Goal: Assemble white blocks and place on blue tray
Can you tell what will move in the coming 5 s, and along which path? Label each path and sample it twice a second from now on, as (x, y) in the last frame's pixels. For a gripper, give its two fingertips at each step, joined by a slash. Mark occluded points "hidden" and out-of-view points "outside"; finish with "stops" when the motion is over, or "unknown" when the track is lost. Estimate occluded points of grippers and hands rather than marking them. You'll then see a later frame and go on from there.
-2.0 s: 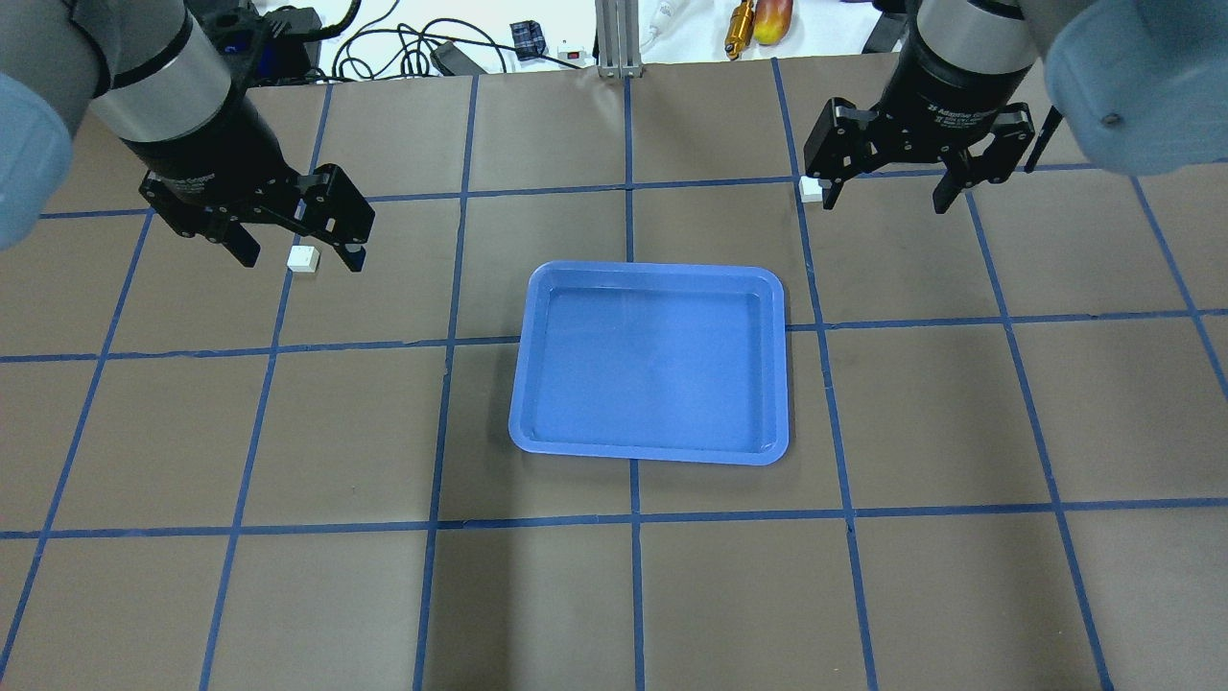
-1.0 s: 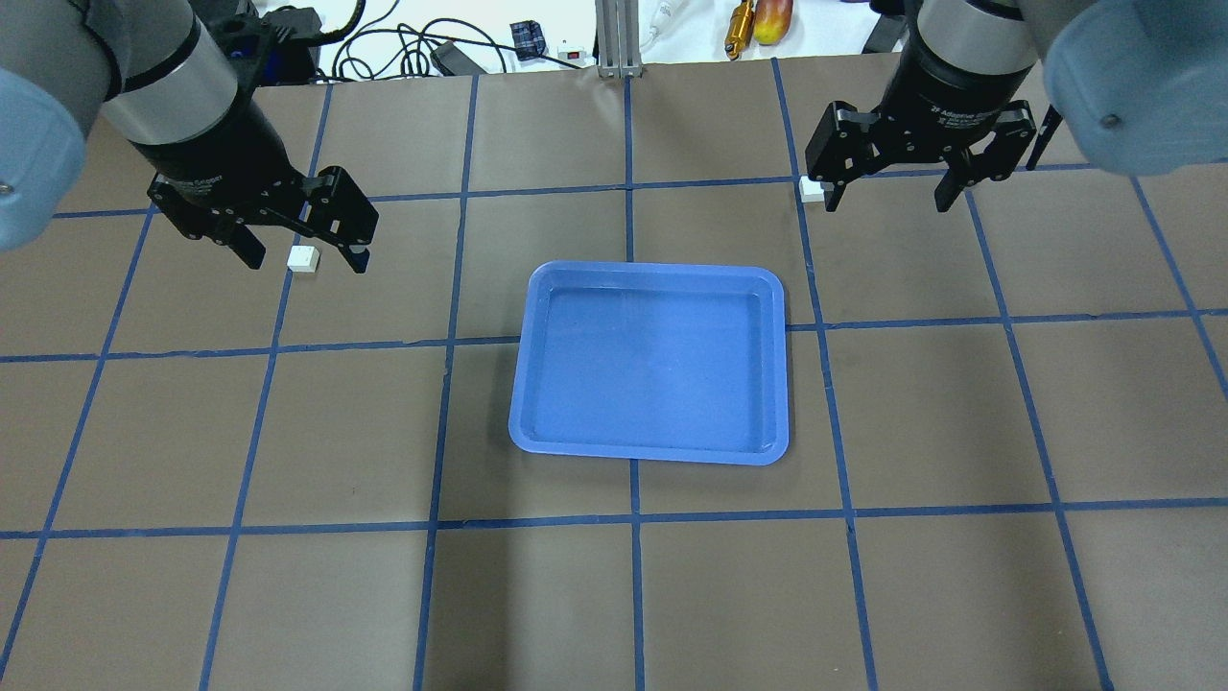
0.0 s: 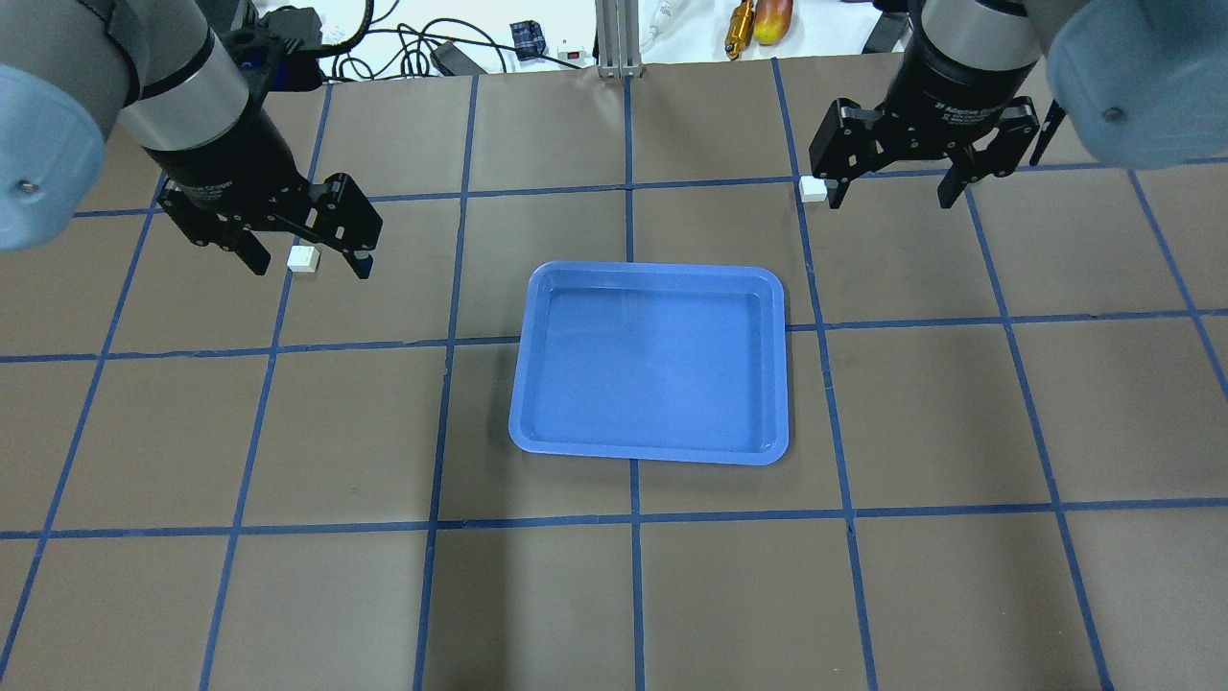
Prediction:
white block: (303, 259) (303, 259) (303, 259) (303, 259) (303, 259) (303, 259) (303, 259) (303, 259) (300, 256) (296, 252) (346, 235)
robot's left gripper: (271, 268)/(365, 270) (269, 267)/(360, 271) (225, 241)/(305, 246) (211, 240)/(280, 242) (237, 249)/(298, 252) (259, 258)/(315, 261) (270, 266)/(322, 268) (273, 258)/(321, 258) (282, 262)/(320, 263) (291, 260)/(312, 260) (327, 234)/(350, 235)
robot's right gripper: (835, 201)/(936, 202) (840, 197)/(941, 197) (839, 183)/(925, 153) (839, 149)/(875, 92) (881, 131)/(890, 77) (909, 157)/(907, 105) (870, 193)/(862, 145) (826, 213)/(813, 167) (822, 213)/(810, 167) (819, 217)/(807, 175) (812, 206)/(807, 188)

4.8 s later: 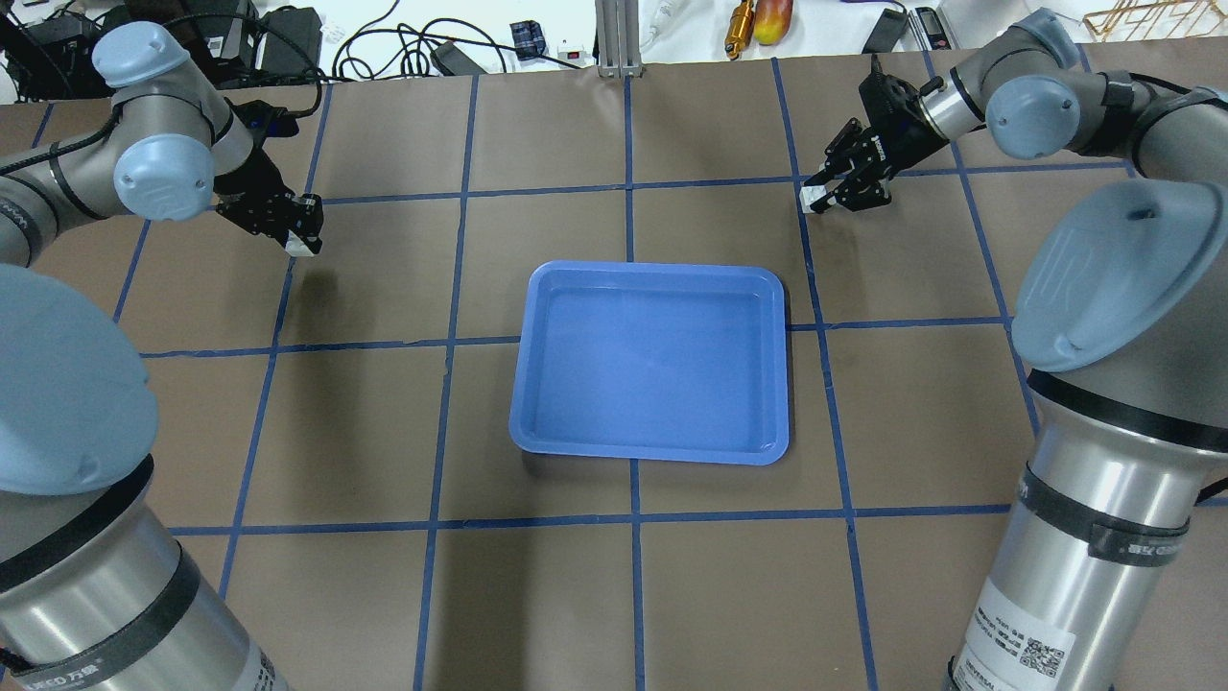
white block: (299, 244) (396, 225) (511, 263) (602, 313) (640, 355) (644, 363) stops
white block: (814, 196) (817, 187) (812, 214) (802, 264) (786, 321) (767, 330) (747, 339) (737, 342) (717, 347) (695, 354) (685, 361)
robot's left gripper: (297, 249)/(319, 250) (384, 229)/(408, 229) (519, 257)/(546, 255) (596, 328)/(622, 326) (634, 361)/(660, 360) (637, 370)/(663, 369) (635, 372)/(664, 370) (616, 361)/(679, 357) (549, 302)/(619, 294) (433, 234)/(510, 224) (330, 218)/(415, 213)
robot's right gripper: (814, 211)/(806, 184) (814, 199)/(809, 181) (809, 208)/(803, 188) (800, 283)/(793, 259) (779, 342)/(775, 317) (753, 351)/(751, 326) (740, 352)/(739, 327) (732, 355)/(731, 330) (710, 359)/(710, 335) (686, 367)/(687, 343) (677, 374)/(678, 350)

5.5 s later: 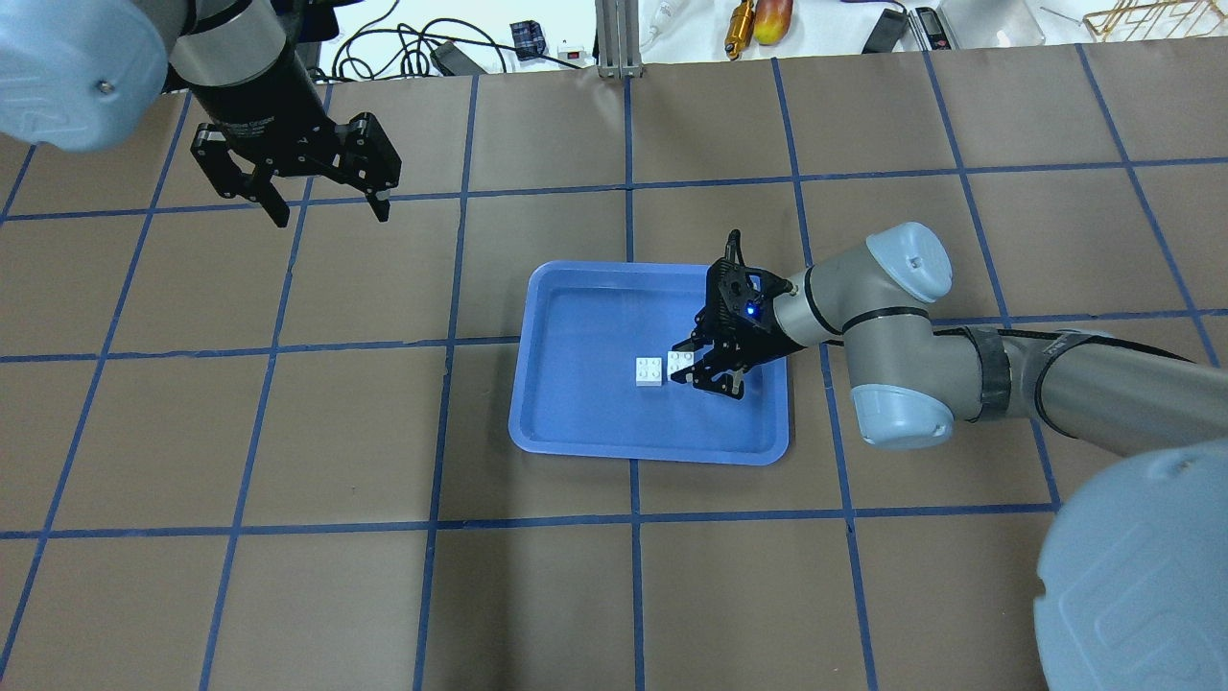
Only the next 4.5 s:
robot's left gripper: (291, 221)/(382, 215) (284, 238)/(377, 232) (280, 238)/(374, 232) (280, 239)/(374, 233) (280, 239)/(374, 232) (281, 239)/(374, 232) (277, 236)/(371, 229) stops
robot's right gripper: (674, 376)/(675, 353) (668, 381)/(668, 357) (663, 382)/(664, 358) (663, 383)/(664, 359) (663, 387)/(664, 359) (672, 391)/(677, 331) (714, 306)/(727, 244) (785, 228)/(814, 165) (833, 193)/(908, 149) (833, 166)/(934, 157)

